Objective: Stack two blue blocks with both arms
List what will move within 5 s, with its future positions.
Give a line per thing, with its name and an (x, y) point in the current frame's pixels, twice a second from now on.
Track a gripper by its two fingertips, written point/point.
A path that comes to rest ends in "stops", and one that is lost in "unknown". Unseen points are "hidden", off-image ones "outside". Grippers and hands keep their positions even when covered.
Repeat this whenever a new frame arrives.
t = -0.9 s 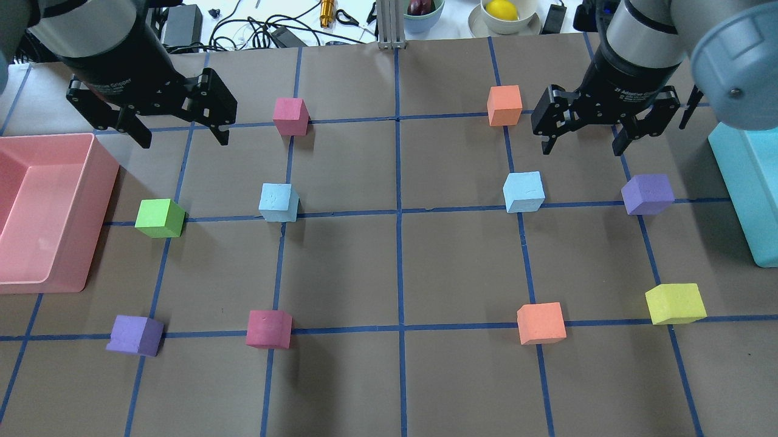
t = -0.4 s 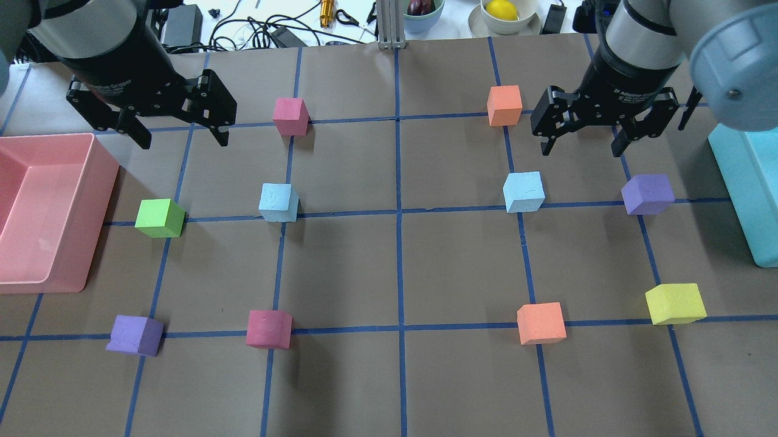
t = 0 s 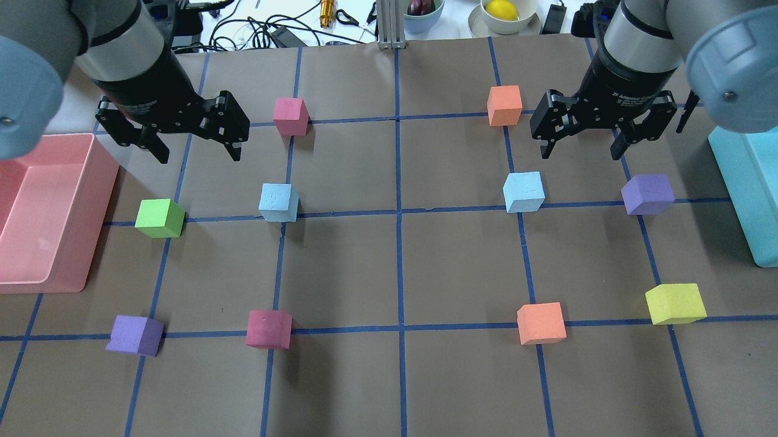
light blue block: (278, 203) (278, 203) (278, 203) (278, 203) (278, 202) (277, 196) (275, 183) (270, 174) (266, 164) stops
light blue block: (524, 192) (524, 192) (524, 192) (524, 192) (524, 192) (523, 186) (510, 176) (466, 171) (421, 165) (400, 171) (401, 177)
robot's left gripper: (171, 159)/(237, 156) (217, 177)/(270, 175) (239, 190)/(286, 189) (253, 205)/(296, 204) (261, 210)/(300, 209) (267, 204)/(292, 203) (267, 189)/(293, 188) (261, 168)/(288, 167) stops
robot's right gripper: (545, 154)/(609, 156) (532, 159)/(589, 161) (517, 160)/(566, 161) (508, 175)/(552, 176) (505, 191)/(548, 192) (507, 190)/(540, 191) (504, 163)/(531, 165) (450, 147)/(477, 151) (403, 157)/(429, 160) (390, 169)/(414, 171) (390, 177)/(415, 179)

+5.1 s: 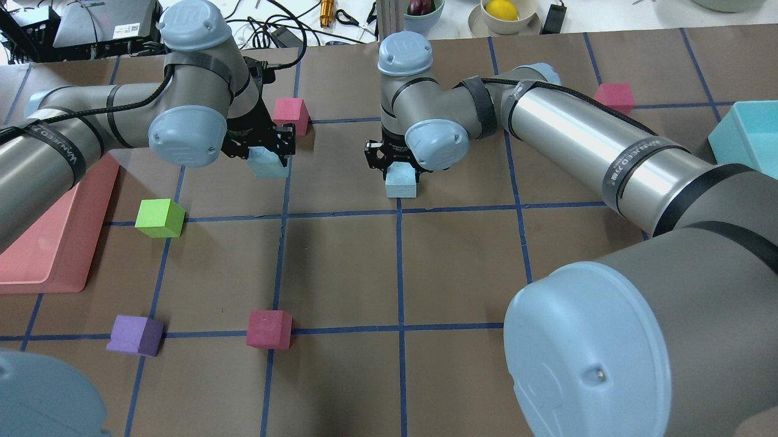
light blue block: (267, 159) (274, 151) (308, 146) (359, 146) (386, 154) (399, 163) stops
robot's left gripper: (258, 165)/(285, 164) (263, 157)/(290, 155) (296, 150)/(322, 146) (352, 151)/(377, 147) (374, 161)/(398, 159) (387, 169)/(412, 166) (389, 172)/(414, 169) (388, 170)/(418, 166) (371, 157)/(416, 149) (276, 127)/(327, 125) (175, 105)/(237, 109)
robot's right gripper: (389, 177)/(416, 179) (383, 169)/(424, 172) (433, 131)/(479, 134) (508, 106)/(562, 110) (533, 95)/(592, 99) (539, 97)/(600, 102) (539, 111)/(601, 116) (537, 119)/(600, 123) (528, 132)/(591, 133) (532, 138)/(596, 139) (532, 137)/(596, 139)

